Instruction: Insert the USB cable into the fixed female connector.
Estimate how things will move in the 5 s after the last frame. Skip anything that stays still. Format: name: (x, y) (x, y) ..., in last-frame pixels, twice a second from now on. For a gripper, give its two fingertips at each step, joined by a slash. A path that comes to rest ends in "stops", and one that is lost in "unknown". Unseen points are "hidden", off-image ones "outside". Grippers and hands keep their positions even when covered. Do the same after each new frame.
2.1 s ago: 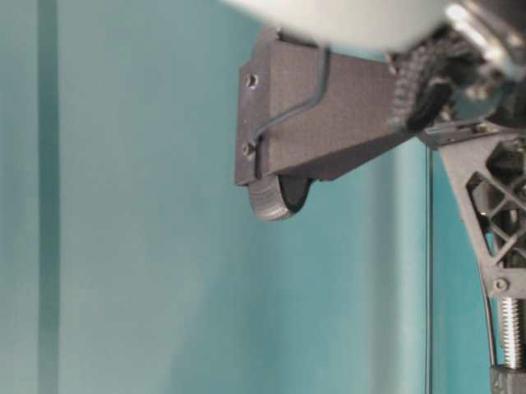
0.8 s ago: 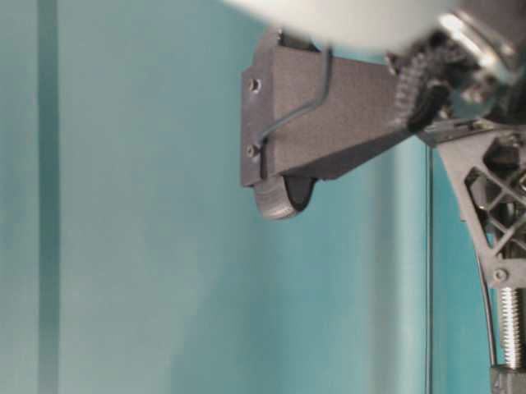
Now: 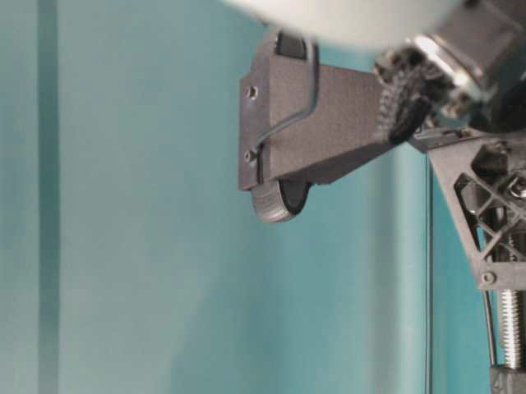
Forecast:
right gripper: (524, 177)/(524, 163) (523, 177)/(523, 163) (522, 177)/(522, 163) (520, 176)/(520, 162) (520, 176)/(520, 162) (521, 180)/(521, 158) (522, 187)/(522, 150) (518, 199)/(518, 132) (496, 192)/(497, 104) (465, 110)/(457, 47) (445, 39)/(427, 2)

